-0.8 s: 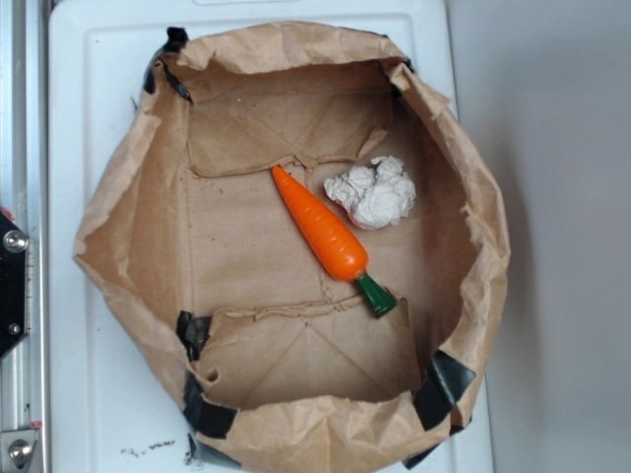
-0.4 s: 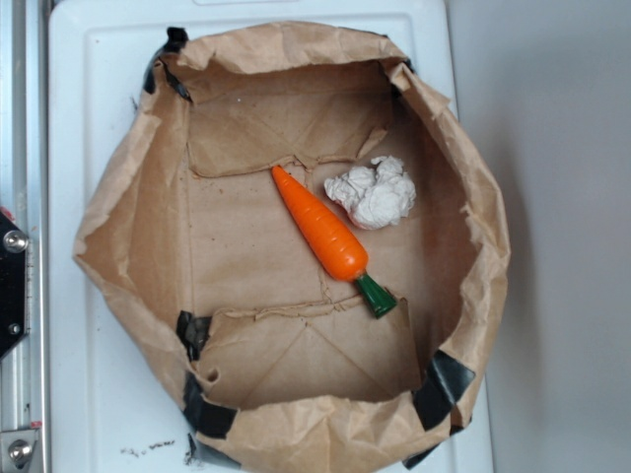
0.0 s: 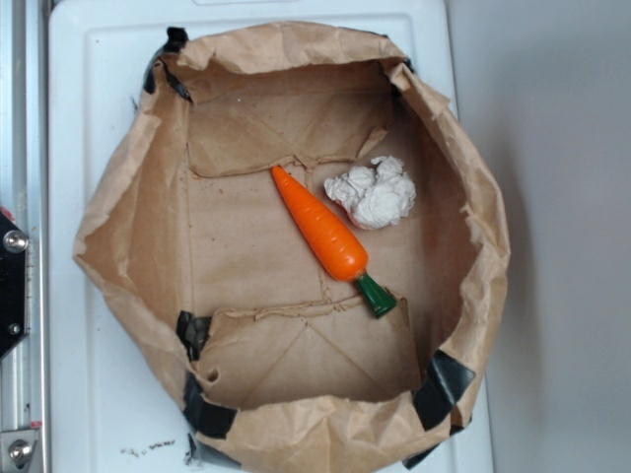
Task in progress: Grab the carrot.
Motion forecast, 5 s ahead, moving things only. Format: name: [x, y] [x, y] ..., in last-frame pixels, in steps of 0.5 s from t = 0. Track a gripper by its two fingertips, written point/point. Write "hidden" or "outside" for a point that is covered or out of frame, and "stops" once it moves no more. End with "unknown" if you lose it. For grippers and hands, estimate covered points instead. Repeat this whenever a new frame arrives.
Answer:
crumpled white paper ball: [373, 193] [373, 193] [373, 193] hidden [373, 193] [373, 193] [373, 193] hidden hidden [407, 225] [405, 225]
robot's right gripper: outside [155, 263]/[163, 422] [365, 220]/[323, 337] [383, 211]/[315, 297] [351, 214]/[292, 292] [351, 214]/[292, 292] [354, 220]/[296, 297] [392, 249]/[331, 320] [420, 286]/[359, 352] [428, 303]/[370, 364] [421, 308]/[384, 351]

